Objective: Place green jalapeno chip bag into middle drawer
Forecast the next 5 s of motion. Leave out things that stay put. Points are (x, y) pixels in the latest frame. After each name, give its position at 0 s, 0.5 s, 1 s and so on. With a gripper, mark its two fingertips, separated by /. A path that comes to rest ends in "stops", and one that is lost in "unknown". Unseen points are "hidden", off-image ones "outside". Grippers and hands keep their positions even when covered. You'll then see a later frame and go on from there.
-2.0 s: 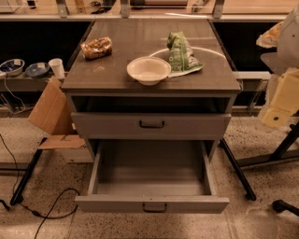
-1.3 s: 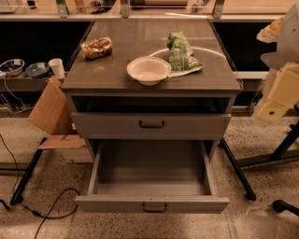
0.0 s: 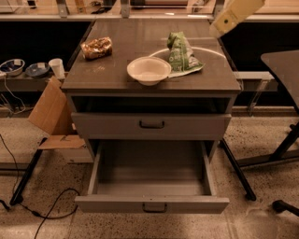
robot gripper with yellow fingers: (213, 33)/(213, 29) (205, 33)/(207, 30) (185, 38)/(190, 35) (167, 41)/(177, 37) (165, 37)/(183, 32) (163, 39)/(194, 33) (161, 41)/(208, 35) (159, 43)/(215, 42) (153, 44)/(206, 43) (149, 49)/(201, 47) (150, 54)/(192, 52)

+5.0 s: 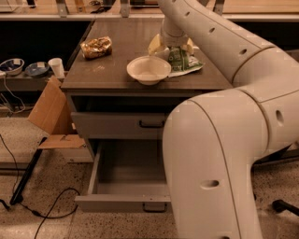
green jalapeno chip bag: (182, 56) (176, 54) (174, 47) (183, 37) (198, 37) (216, 42) (235, 47) (237, 55) (217, 69) (194, 82) (187, 87)
robot gripper with yellow fingers: (150, 54)/(192, 52) (160, 53)/(182, 52) (168, 46)/(180, 45) (178, 35)/(189, 34) (194, 35)/(204, 34) (212, 39)/(224, 38) (230, 44)/(243, 42) (233, 53)/(244, 50) (214, 69)/(222, 65) (191, 83)/(198, 78) (184, 87)/(191, 82)

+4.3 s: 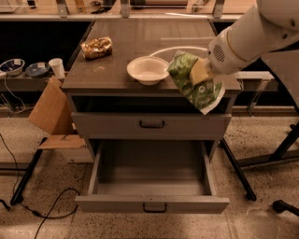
green jalapeno chip bag: (196, 81) (189, 85) (183, 90) (176, 98) (170, 119) (164, 147) (157, 162) (149, 170) (144, 172) (145, 173) (146, 175)
robot gripper with yellow fingers: (193, 81)/(200, 77) (186, 85)/(193, 81) (180, 90)/(187, 85) (174, 98)/(181, 93) (168, 120)/(174, 116) (162, 148)/(168, 144) (155, 163)/(161, 159) (147, 171)/(153, 167) (143, 173)/(148, 169) (143, 172)/(148, 168) (139, 172)/(151, 166)

